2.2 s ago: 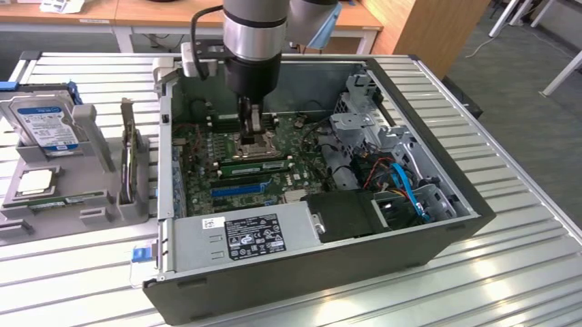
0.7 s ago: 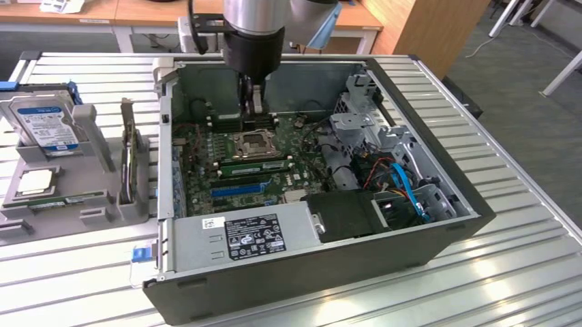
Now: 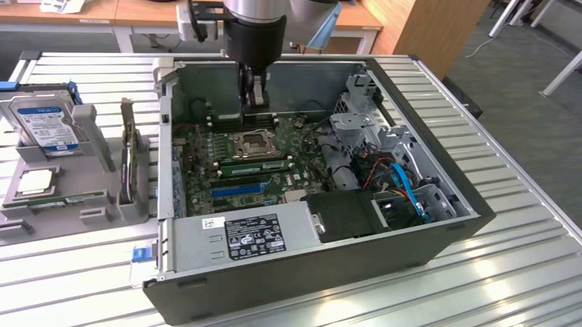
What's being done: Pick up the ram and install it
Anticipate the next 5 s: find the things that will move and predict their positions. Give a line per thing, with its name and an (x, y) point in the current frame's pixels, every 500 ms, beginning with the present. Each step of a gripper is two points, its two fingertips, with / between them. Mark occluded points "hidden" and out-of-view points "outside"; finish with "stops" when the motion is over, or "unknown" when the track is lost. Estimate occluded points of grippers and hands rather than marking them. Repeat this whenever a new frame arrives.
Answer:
robot gripper: (248, 124)/(248, 121) (249, 122)/(249, 119) (251, 121)/(251, 118) (256, 121)/(256, 118) (262, 121)/(262, 118) (267, 121)/(267, 118) stops

